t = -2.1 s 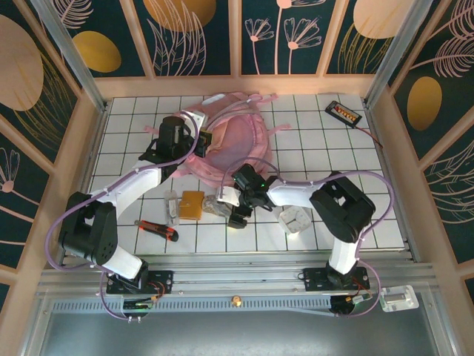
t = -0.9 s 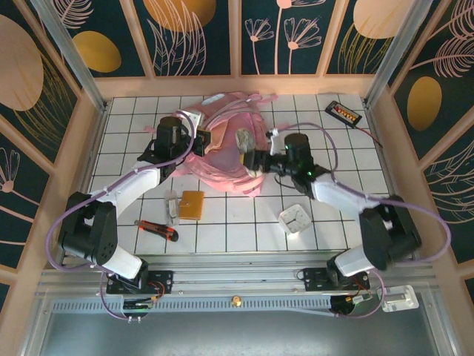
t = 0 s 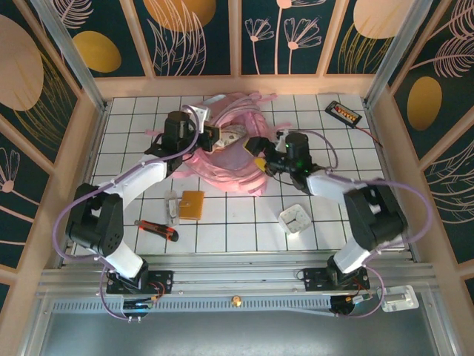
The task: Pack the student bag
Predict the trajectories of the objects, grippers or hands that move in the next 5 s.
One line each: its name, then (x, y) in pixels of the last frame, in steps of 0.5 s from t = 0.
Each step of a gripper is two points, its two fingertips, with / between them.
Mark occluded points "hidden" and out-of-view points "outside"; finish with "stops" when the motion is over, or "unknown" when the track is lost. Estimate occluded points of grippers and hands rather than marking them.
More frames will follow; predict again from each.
pink backpack: (225, 142) (227, 139) (227, 138) (229, 137) (233, 135) (235, 136) (243, 139) stops
robot's left gripper: (218, 129)/(219, 130) (223, 131)/(244, 139) (172, 141)/(189, 131) (180, 148)/(194, 137) (185, 147)/(192, 139) (188, 148)/(188, 148) (202, 155)/(202, 155) stops
robot's right gripper: (244, 146)/(254, 160) (268, 150)/(285, 161) (254, 147)/(271, 160) (265, 148)/(272, 154) (285, 134)/(295, 143) (239, 137)/(258, 143) (212, 156)/(228, 161) (218, 159)/(231, 163) (227, 162)/(232, 164) stops

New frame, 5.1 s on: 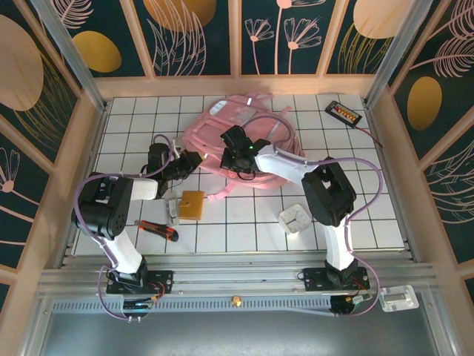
robot's left gripper: (203, 158)/(203, 158) (203, 160)/(203, 160) (203, 160)/(203, 160) (203, 161)/(203, 161) (203, 161)/(203, 161) (203, 161)/(203, 161) (203, 161)/(203, 161) (199, 158)/(199, 158) (189, 156)/(193, 151) (197, 144)/(206, 136) (208, 153)/(221, 143)
robot's right gripper: (230, 164)/(231, 164) (238, 164)/(238, 164) (239, 167)/(239, 167) (233, 169)/(239, 169) (232, 169)/(237, 170) (236, 169)/(237, 169) (247, 171)/(247, 171) (255, 170)/(255, 170) (252, 158)/(252, 158) (242, 151)/(247, 151) (266, 155)/(282, 160)

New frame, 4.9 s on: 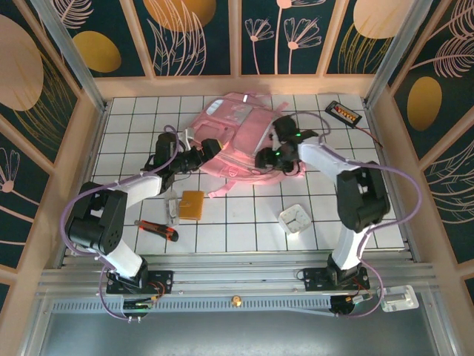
robot's left gripper: (209, 156)/(221, 146) (208, 152)/(221, 140) (214, 155)/(225, 141) (219, 157)/(225, 146) (223, 164)/(229, 152) (228, 167)/(232, 157) (227, 161)/(230, 153) (229, 155)/(229, 155) stops
robot's right gripper: (258, 167)/(274, 169) (267, 149)/(279, 155) (265, 142)/(266, 142) (259, 135)/(259, 135) (257, 134)/(257, 134) (256, 133)/(256, 133) (256, 134)/(257, 134) (254, 135)/(260, 139) (240, 174)/(251, 176) (237, 168)/(247, 169) (239, 169)/(246, 170)

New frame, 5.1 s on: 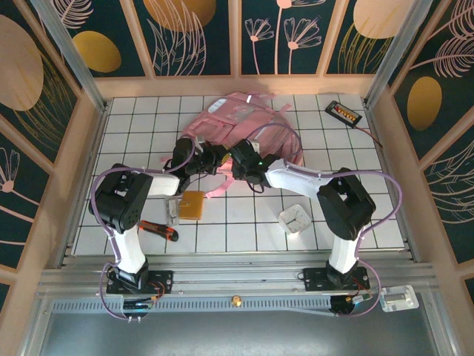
pink backpack: (242, 139) (242, 139) (242, 139) (238, 139) (235, 139) (228, 137) (225, 138) stops
robot's left gripper: (229, 151)/(229, 151) (229, 151)/(229, 151) (229, 151)/(229, 151) (230, 152)/(230, 152) (223, 152)/(223, 152) (200, 138)/(204, 133) (201, 158)/(212, 144) (216, 162)/(219, 154) (217, 162)/(217, 162) (202, 159)/(202, 159) (197, 169)/(203, 152)
robot's right gripper: (239, 169)/(246, 170) (242, 167)/(245, 168) (246, 167)/(246, 167) (262, 167)/(262, 167) (276, 167)/(276, 167) (250, 168)/(250, 168) (237, 170)/(238, 170) (237, 170)/(237, 170) (240, 168)/(240, 168) (262, 155)/(262, 155) (231, 162)/(243, 159)

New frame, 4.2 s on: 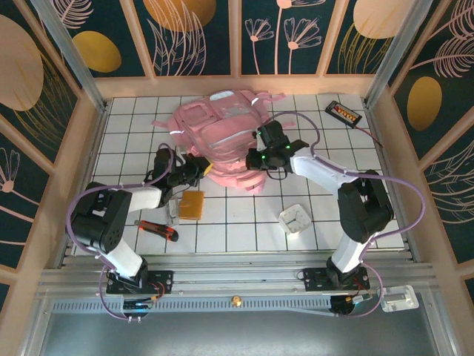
pink backpack: (224, 138) (224, 138) (224, 138) (224, 138) (224, 138) (226, 141) (227, 144) (228, 145) (226, 148) (227, 153) (230, 155)
robot's left gripper: (211, 163)/(211, 163) (199, 166)/(203, 154) (197, 171)/(203, 154) (198, 173)/(203, 155) (198, 175)/(203, 157) (214, 168)/(218, 151) (220, 166)/(222, 152) (224, 163)/(224, 163) (215, 161)/(215, 161) (206, 164)/(206, 164) (192, 163)/(192, 163)
robot's right gripper: (248, 163)/(248, 163) (255, 157)/(256, 157) (227, 159)/(240, 155) (228, 157)/(239, 152) (234, 155)/(235, 155) (236, 150)/(237, 150) (235, 150)/(235, 150) (242, 153)/(242, 153) (257, 145)/(258, 145) (273, 147)/(273, 148) (269, 142)/(269, 142)

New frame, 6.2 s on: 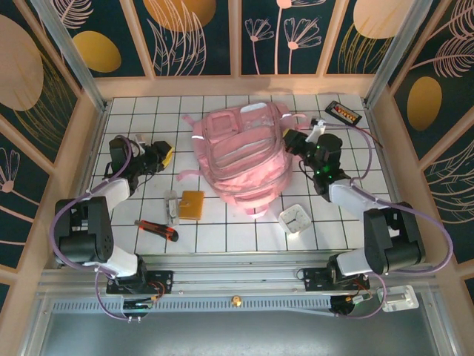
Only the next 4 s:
pink backpack: (244, 155) (233, 159) (230, 159) (228, 159) (226, 159) (224, 162) (225, 163) (227, 165) (227, 166)
robot's left gripper: (171, 154)/(173, 147) (217, 133)/(240, 145) (224, 146)/(236, 166) (229, 159)/(239, 180) (236, 162)/(236, 162) (232, 164)/(232, 165) (229, 167)/(229, 167) (230, 167)/(237, 179) (211, 145)/(225, 158)
robot's right gripper: (286, 130)/(287, 130) (267, 137)/(268, 137) (260, 140)/(260, 140) (259, 139)/(259, 139) (256, 139)/(257, 139) (263, 135)/(264, 135) (271, 134)/(272, 134) (274, 128)/(292, 126) (255, 163)/(265, 148)

